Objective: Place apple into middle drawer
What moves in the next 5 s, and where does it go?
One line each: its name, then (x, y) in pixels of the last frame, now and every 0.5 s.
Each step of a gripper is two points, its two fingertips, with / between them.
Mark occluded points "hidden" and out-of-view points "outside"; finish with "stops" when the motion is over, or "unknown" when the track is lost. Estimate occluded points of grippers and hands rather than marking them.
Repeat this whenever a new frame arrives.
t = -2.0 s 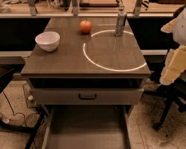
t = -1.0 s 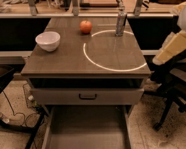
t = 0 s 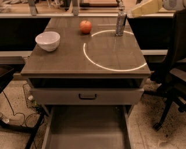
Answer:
robot gripper with yellow fingers: (128, 15)/(149, 0) (122, 16)/(143, 0) (105, 18)/(129, 0) (89, 19)/(115, 0) (80, 21)/(106, 3) (77, 24)/(101, 6) (76, 26)/(99, 10) (75, 27)/(98, 12) (75, 28)/(96, 15) (73, 29)/(94, 17) (73, 31)/(93, 19)

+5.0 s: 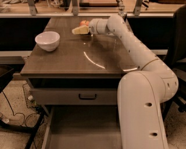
red apple: (85, 27) (83, 27) (81, 28) (81, 28) (80, 25) (80, 22) (81, 15) (77, 16) (72, 30) (69, 49) (69, 65)
robot gripper with yellow fingers: (73, 31)/(93, 19) (74, 29)/(87, 21) (74, 29)/(84, 22) (74, 29)/(84, 22) (73, 26)/(83, 19) (73, 22)/(83, 16) (74, 17)/(84, 9) (68, 19)/(80, 9) (62, 35)/(75, 22) (59, 56)/(72, 41) (59, 73)/(71, 56)

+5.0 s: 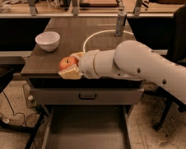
red apple: (69, 65) (75, 77) (80, 84) (82, 98) (85, 118) (90, 123) (94, 127) (94, 125) (91, 124) (87, 123) (81, 124)
robot gripper with yellow fingers: (59, 73)/(71, 56) (66, 84)/(76, 67) (72, 92)/(81, 74) (75, 106)/(82, 88) (81, 127)/(83, 108) (86, 132)/(88, 114) (91, 136)/(92, 119) (90, 133)/(92, 117) (87, 131)/(89, 116) (83, 130)/(85, 116) (77, 131)/(79, 117)

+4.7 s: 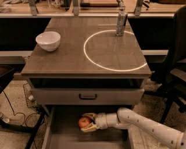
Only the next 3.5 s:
red apple: (85, 123) (79, 125) (76, 127) (75, 129) (75, 129) (74, 130) (75, 131) (75, 132)
robot gripper with yellow fingers: (81, 129)/(83, 115) (75, 131)/(77, 117) (73, 134)/(75, 120) (71, 135)/(74, 122) (71, 136)/(74, 122) (70, 136)/(73, 122) (71, 141)/(75, 120) (72, 145)/(78, 117)

